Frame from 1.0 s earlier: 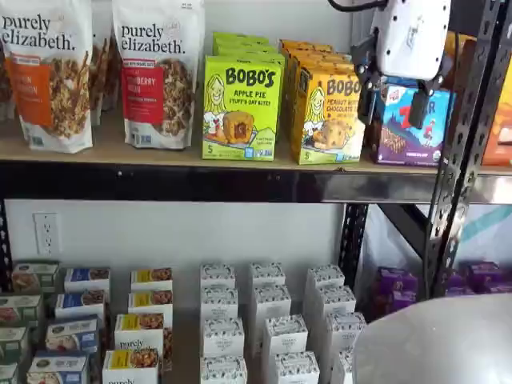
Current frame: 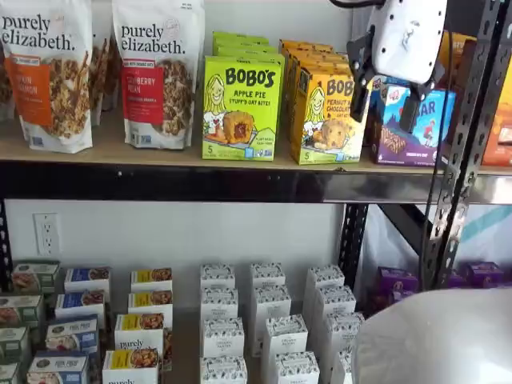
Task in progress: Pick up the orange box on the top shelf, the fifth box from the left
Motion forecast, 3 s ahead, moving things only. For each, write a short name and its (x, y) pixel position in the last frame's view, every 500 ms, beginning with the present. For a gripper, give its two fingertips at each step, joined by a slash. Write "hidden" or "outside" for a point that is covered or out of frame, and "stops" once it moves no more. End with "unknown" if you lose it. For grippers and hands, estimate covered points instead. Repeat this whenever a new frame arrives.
white gripper with black fingers: (356, 120)/(406, 132) (351, 122)/(399, 132) (347, 117)/(394, 125) (343, 103)/(389, 109) (338, 92)/(384, 97) (334, 82)/(378, 86) (333, 76)/(377, 80)

